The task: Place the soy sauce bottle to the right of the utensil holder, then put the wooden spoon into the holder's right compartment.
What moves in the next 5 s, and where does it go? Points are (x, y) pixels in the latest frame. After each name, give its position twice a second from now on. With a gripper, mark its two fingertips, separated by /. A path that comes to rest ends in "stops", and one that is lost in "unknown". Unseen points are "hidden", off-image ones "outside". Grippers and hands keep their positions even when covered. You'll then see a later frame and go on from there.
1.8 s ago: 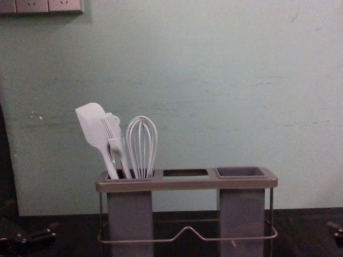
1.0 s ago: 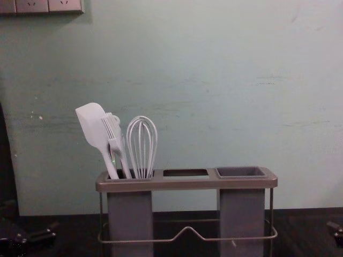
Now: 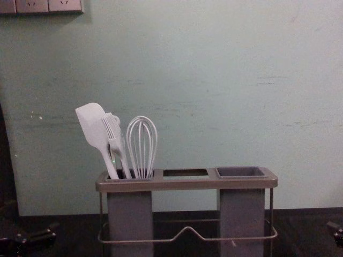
robot's right gripper: (332, 229)/outside (332, 229)/outside (332, 229)/outside (332, 229)/outside (340, 231)/outside outside outside outside outside (326, 228)/outside (333, 218)/outside

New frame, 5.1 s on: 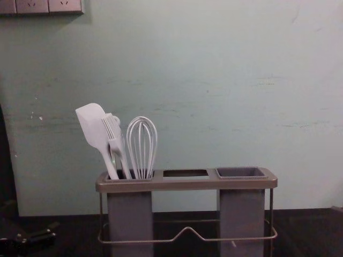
soy sauce bottle with red cap: hidden (340, 229) (325, 218) (313, 217) (304, 215) (299, 215) (294, 215) stops
robot's right gripper: (334, 217)/outside (319, 186)/(331, 178) (303, 171)/(316, 166) (293, 172)/(305, 169) (286, 168)/(297, 166) (279, 170)/(294, 166) (279, 152)/(309, 145) (278, 145)/(311, 126) (241, 214)/(273, 183) outside outside

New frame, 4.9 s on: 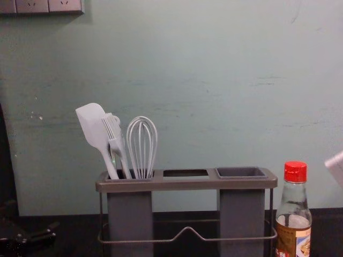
robot's right gripper: outside outside outside outside outside outside outside outside outside outside (233, 239)/(264, 203)

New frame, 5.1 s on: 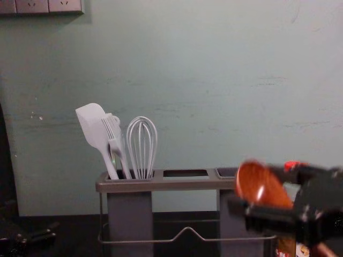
wooden spoon: (300, 233) (323, 153) (323, 154) (320, 152) (301, 133) (263, 101) (243, 89) (227, 89) (223, 108) (228, 132) (233, 154)
robot's right gripper: (232, 211)/(266, 178) (266, 106)/(311, 85) (266, 107)/(311, 86) (265, 107)/(309, 87) (248, 72)/(289, 60) (217, 42)/(250, 35) (199, 34)/(229, 28) (188, 41)/(217, 35) (183, 62)/(212, 53) (191, 90)/(219, 80) (196, 111)/(225, 100)

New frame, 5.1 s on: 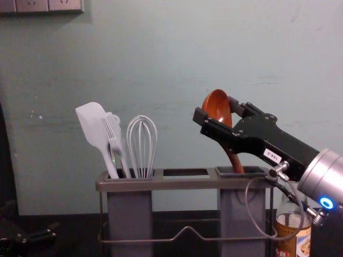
wooden spoon: (233, 157) (233, 162) (233, 168) (231, 173) (229, 178) (228, 181) stops
robot's right gripper: (197, 114)/(225, 102) (198, 119)/(227, 107) (199, 117)/(229, 105) (200, 115)/(234, 103) (204, 99)/(239, 88) (267, 51)/(309, 43) (323, 77)/outside (323, 160)/outside (323, 192)/outside stops

